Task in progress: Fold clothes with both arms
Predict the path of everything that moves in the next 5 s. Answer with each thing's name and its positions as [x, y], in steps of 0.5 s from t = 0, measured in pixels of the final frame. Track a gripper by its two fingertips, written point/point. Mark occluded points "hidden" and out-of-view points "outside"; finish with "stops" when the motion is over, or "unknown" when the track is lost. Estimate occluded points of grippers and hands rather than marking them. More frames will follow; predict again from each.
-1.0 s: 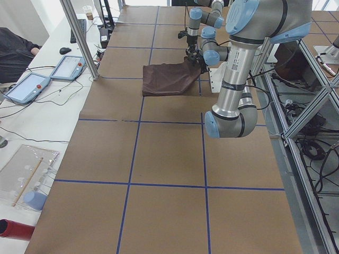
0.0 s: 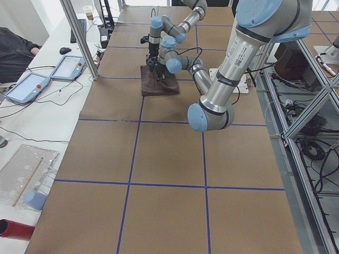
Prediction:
robot's left gripper: [154, 83]/[154, 82] [133, 95]/[131, 88] [129, 97]/[127, 86] [115, 112]/[119, 101] [105, 145]/[117, 132] [118, 173]/[130, 158] [137, 184]/[145, 167] [141, 185]/[148, 167] stops
robot's right gripper: [150, 66]/[150, 66] [136, 61]/[141, 58] [128, 45]/[134, 41] [134, 21]/[137, 16] [148, 3]/outside outside [162, 2]/outside [166, 4]/outside [168, 4]/[169, 0] stops

